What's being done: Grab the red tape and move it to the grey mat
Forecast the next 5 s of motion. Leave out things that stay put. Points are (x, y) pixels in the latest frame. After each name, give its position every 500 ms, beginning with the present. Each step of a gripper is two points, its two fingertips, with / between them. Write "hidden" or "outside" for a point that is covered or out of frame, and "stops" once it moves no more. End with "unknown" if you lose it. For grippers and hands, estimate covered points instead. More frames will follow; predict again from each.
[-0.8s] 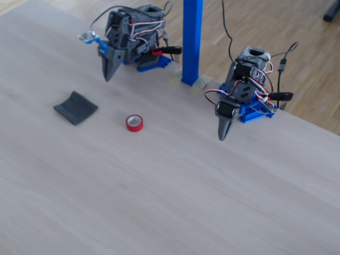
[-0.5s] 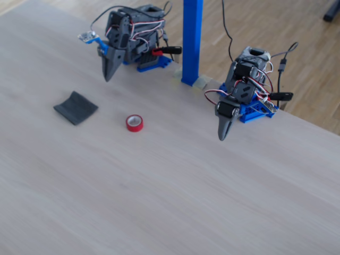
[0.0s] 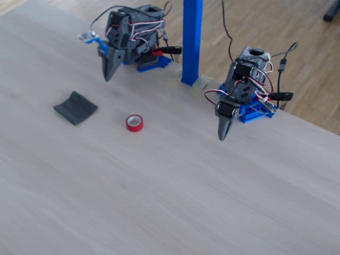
red tape roll: (134, 123) (134, 123) (134, 123) (134, 123) (134, 123) (134, 123) (134, 123) (131, 125) (131, 127) (118, 118) (103, 106)
left gripper: (105, 80)/(107, 81) (104, 78)/(111, 81) (103, 82)/(113, 84) (103, 86)/(115, 88) (107, 95)/(121, 96) (118, 108)/(132, 109) (117, 115)/(131, 116) (114, 125)/(128, 124) (120, 128)/(128, 127) (108, 118)/(115, 117) (91, 105)/(99, 105)

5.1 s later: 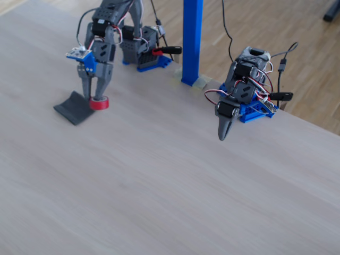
red tape roll: (99, 103) (78, 89) (68, 85) (65, 92) (67, 103) (68, 106) stops
left gripper: (88, 101)/(96, 103) (70, 87)/(76, 88) (61, 82)/(67, 84) (59, 89)/(64, 91) (62, 98)/(67, 102) (64, 97)/(68, 101) (66, 95)/(69, 96) (76, 81)/(79, 82) (85, 82)/(87, 83) (95, 81)/(97, 83) (106, 81)/(107, 82)

